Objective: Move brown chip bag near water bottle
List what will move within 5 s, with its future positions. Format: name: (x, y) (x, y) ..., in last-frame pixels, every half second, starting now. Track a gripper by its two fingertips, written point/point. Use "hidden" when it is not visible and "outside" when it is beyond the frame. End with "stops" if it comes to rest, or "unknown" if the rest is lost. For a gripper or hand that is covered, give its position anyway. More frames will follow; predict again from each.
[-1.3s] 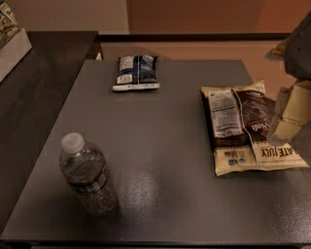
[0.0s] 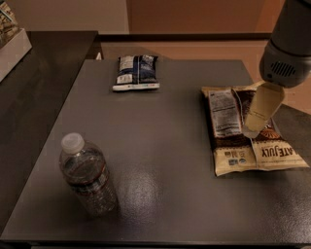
brown chip bag: (244, 129) (244, 129) (244, 129) (244, 129) (244, 129) (244, 128) (238, 124) (226, 118) (203, 116) (182, 125) (167, 137)
robot gripper: (249, 135)/(285, 71) (241, 133)/(297, 84) (231, 128)/(304, 98) (223, 123)/(295, 107) (221, 122)/(280, 114) (223, 122)/(266, 116) (222, 117)/(248, 112) (216, 111)/(226, 107) (194, 108)/(203, 104) (173, 117)/(183, 112) (159, 129)/(169, 123)

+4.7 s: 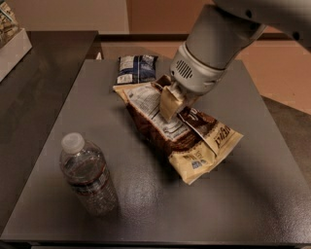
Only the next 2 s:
brown chip bag: (174, 128) (164, 140) (155, 150) (156, 158) (159, 166)
robot gripper: (167, 120)/(176, 115) (157, 132)/(166, 126) (148, 142)/(158, 134) (141, 149)/(161, 135) (121, 159)/(173, 124)

